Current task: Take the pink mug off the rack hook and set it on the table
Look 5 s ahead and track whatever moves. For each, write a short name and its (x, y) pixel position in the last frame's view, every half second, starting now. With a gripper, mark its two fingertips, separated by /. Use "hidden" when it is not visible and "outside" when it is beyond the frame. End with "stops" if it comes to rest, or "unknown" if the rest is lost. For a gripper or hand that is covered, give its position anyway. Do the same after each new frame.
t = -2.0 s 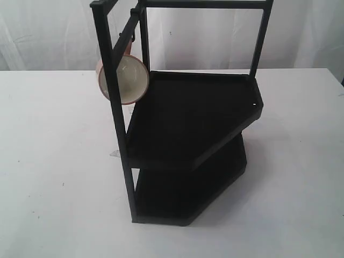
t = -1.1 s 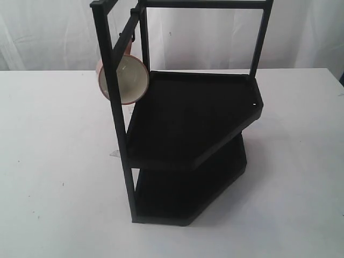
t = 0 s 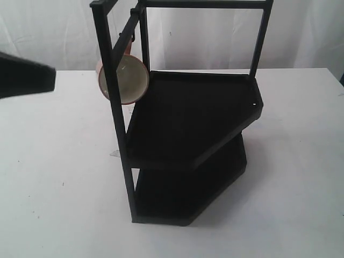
robot's left gripper: outside outside outside outside outside outside outside/(76, 24) (60, 1)/(91, 24) (65, 14)/(96, 31) outside/(91, 3) outside/(95, 13)

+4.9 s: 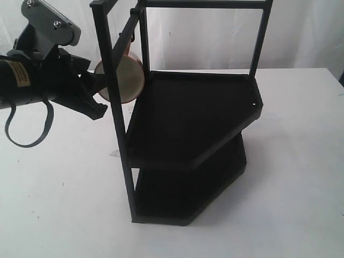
pink mug: (120, 75) (120, 76) (121, 78) (113, 74) (107, 76) (92, 66) (58, 73) (55, 116) (78, 136) (100, 156) (101, 166)
black two-tier rack: (183, 125) (187, 126) (199, 131) (198, 132) (196, 134) stops
robot's left gripper: outside/(95, 12) (72, 2)/(85, 8) outside/(81, 3) outside outside outside outside outside (31, 69)/(37, 71) (70, 91)/(75, 93) (74, 104)/(79, 107)

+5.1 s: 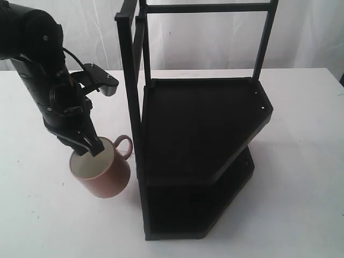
pink mug: (101, 167) (105, 174) stops
robot's left gripper: (76, 105)/(81, 107) (83, 113)/(89, 117) (78, 97)/(100, 107) outside outside stops

